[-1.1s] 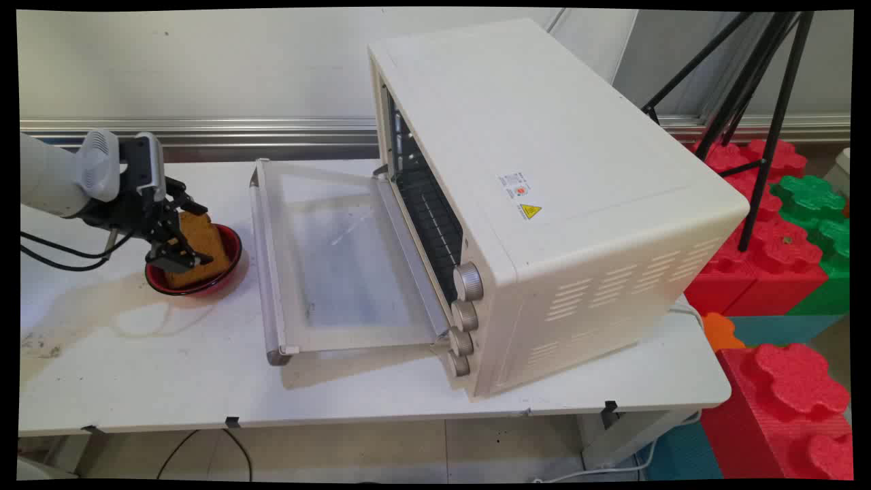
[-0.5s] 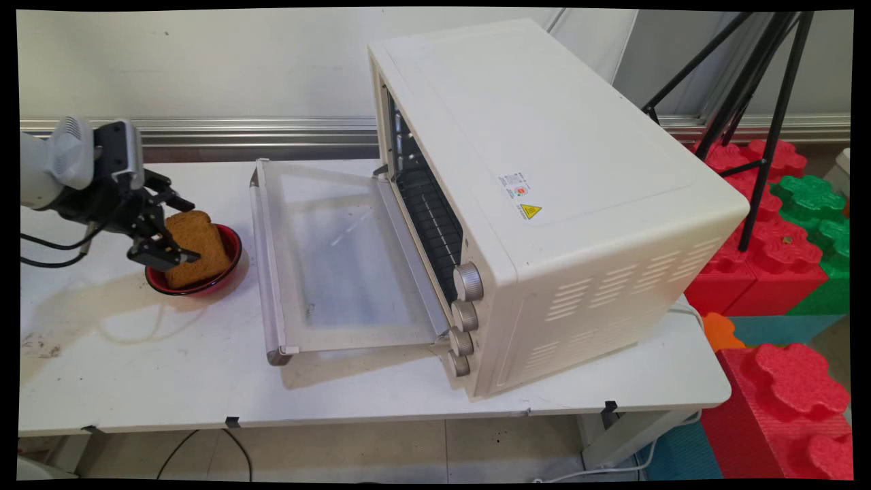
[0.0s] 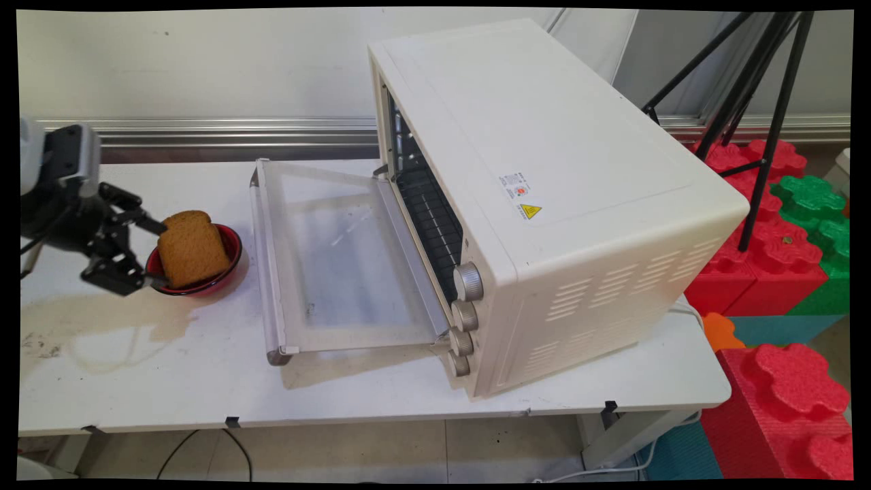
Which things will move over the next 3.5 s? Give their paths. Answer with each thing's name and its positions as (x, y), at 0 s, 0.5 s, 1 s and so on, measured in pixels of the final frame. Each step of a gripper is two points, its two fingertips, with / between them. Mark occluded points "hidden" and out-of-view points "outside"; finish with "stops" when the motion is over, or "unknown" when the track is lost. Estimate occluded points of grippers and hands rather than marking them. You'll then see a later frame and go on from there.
black robot gripper: (166, 229)/(167, 283) (174, 250)/(173, 304) (182, 271)/(178, 325) (207, 274)/(203, 310) (231, 277)/(228, 296) (254, 275)/(251, 282) (271, 262)/(271, 271) (289, 250)/(290, 259)

